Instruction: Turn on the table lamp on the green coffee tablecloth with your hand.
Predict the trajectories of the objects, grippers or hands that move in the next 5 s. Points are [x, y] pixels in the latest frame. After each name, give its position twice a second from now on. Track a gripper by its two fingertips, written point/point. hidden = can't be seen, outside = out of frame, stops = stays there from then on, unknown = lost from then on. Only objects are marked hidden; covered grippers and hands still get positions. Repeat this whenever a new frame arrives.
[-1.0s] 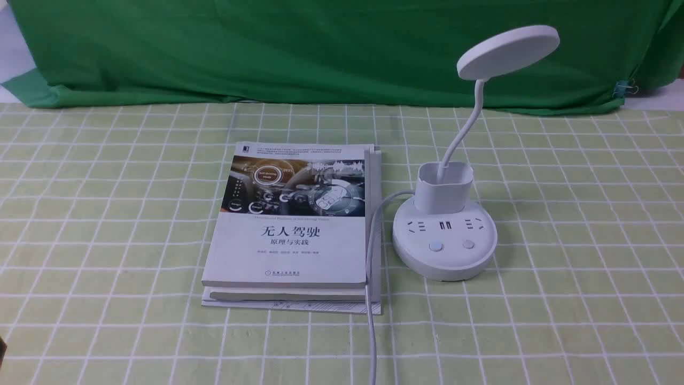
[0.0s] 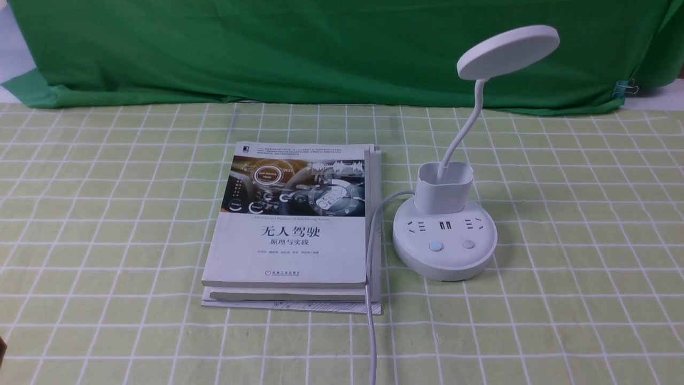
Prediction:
robot's right gripper: outside outside outside outside outside outside [542, 249]/[545, 248] [484, 235]/[485, 234] [473, 232]/[475, 231] [471, 233]/[473, 233] [461, 238]/[463, 237]

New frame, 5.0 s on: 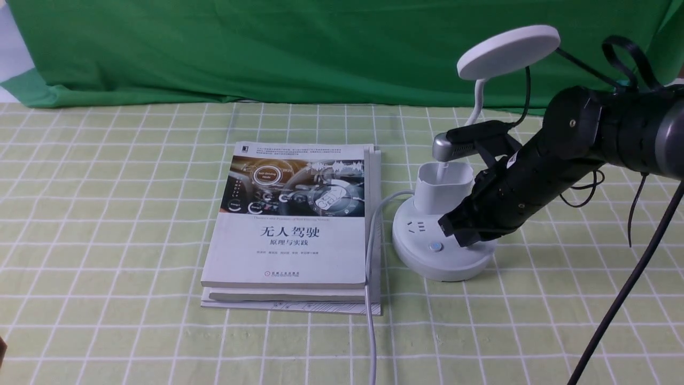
robot's right gripper: [460, 238]/[462, 237] [464, 235]/[466, 234] [467, 236]/[469, 235] [494, 260]/[496, 259] [577, 308]/[580, 307] [611, 267]/[615, 266] outside outside outside stops

